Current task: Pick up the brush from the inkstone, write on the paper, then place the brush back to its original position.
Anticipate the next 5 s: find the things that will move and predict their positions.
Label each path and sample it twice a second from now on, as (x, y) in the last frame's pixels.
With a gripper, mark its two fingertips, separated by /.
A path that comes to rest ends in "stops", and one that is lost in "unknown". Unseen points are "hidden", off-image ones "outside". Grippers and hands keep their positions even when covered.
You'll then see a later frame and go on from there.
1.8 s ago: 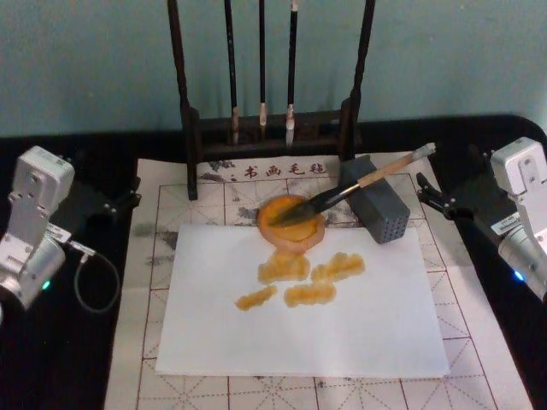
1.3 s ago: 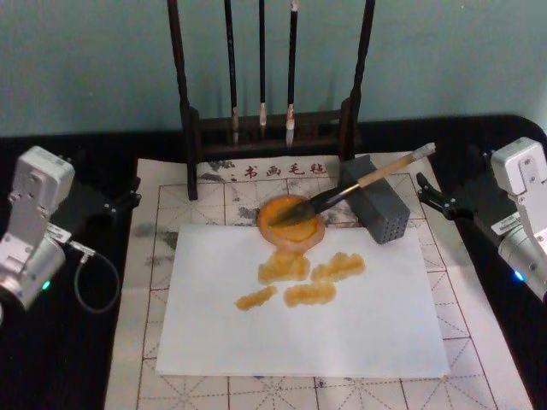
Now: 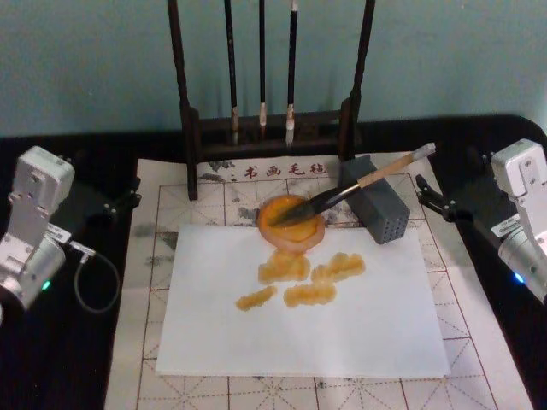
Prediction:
robot's right gripper: (421, 176)/(470, 148) (410, 179)/(457, 159) (401, 169)/(439, 172) (396, 157)/(427, 174) (390, 153)/(417, 176) (386, 148)/(413, 173) (382, 144)/(408, 169) (381, 141)/(407, 167) (382, 140)/(408, 166) (384, 142)/(406, 164) (390, 148)/(400, 158)

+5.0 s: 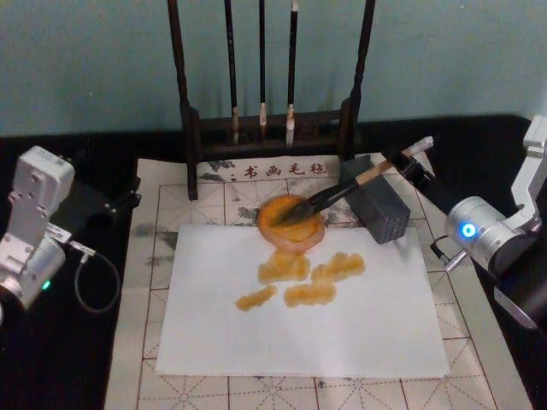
large calligraphy brush with wooden handle: (347, 186) (346, 188) (346, 186) (348, 177) (352, 166) (357, 167) (363, 171) (370, 173) (377, 174) (388, 170) (396, 180)
robot's right gripper: (390, 148)/(400, 158) (393, 151)/(398, 157) (393, 151)/(398, 157) (391, 136)/(396, 141) (391, 117)/(397, 121) (390, 121)/(397, 124) (396, 125)/(403, 127) (403, 130)/(410, 132) (412, 129)/(419, 132) (423, 126)/(431, 128) (426, 112)/(433, 114)

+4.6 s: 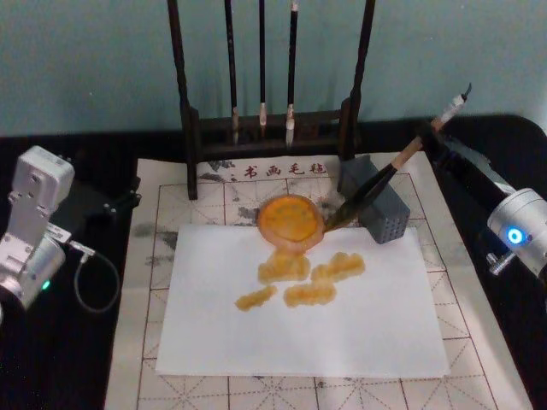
large calligraphy brush with wooden handle: (390, 169) (398, 183) (406, 197) (414, 211) (414, 219) (422, 220) (435, 217) (446, 213) (446, 207) (426, 185) (398, 163)
robot's right gripper: (425, 123)/(433, 126) (424, 112)/(432, 114) (426, 135)/(433, 136) (447, 159)/(455, 159) (443, 171)/(452, 171) (447, 171)/(456, 171) (465, 168)/(474, 167) (477, 165)/(486, 165) (480, 159)/(489, 159) (458, 136)/(466, 136) (430, 111)/(438, 113)

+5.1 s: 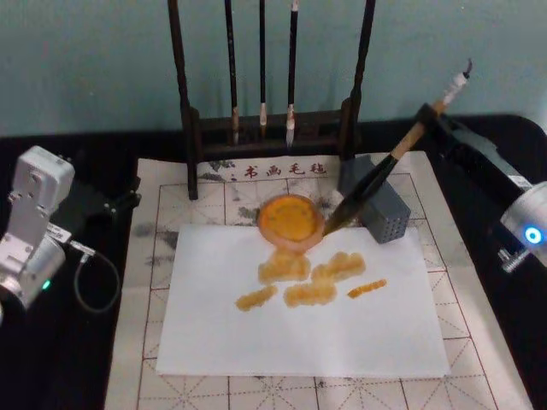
large calligraphy brush with wooden handle: (392, 159) (369, 150) (355, 152) (352, 161) (350, 168) (349, 175) (347, 178) stops
robot's right gripper: (426, 107)/(434, 109) (406, 97)/(411, 101) (398, 103)/(402, 109) (395, 116)/(399, 123) (394, 127)/(398, 134) (394, 134)/(397, 140) (391, 137)/(395, 143) (392, 136)/(396, 143) (387, 129)/(398, 148) (384, 123)/(402, 155) (387, 129)/(407, 159)

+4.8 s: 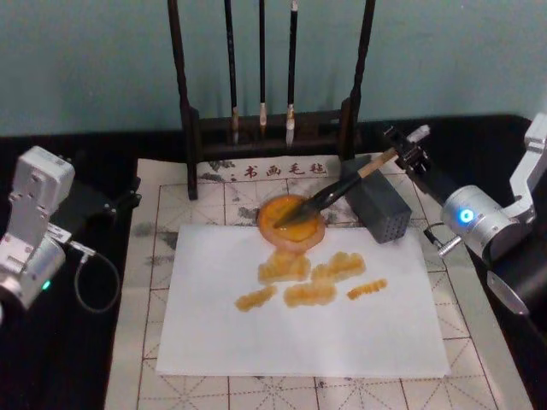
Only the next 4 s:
robot's right gripper: (384, 126)/(403, 156) (394, 140)/(417, 167) (376, 159)/(411, 169) (365, 192)/(412, 180) (364, 199)/(414, 182) stops

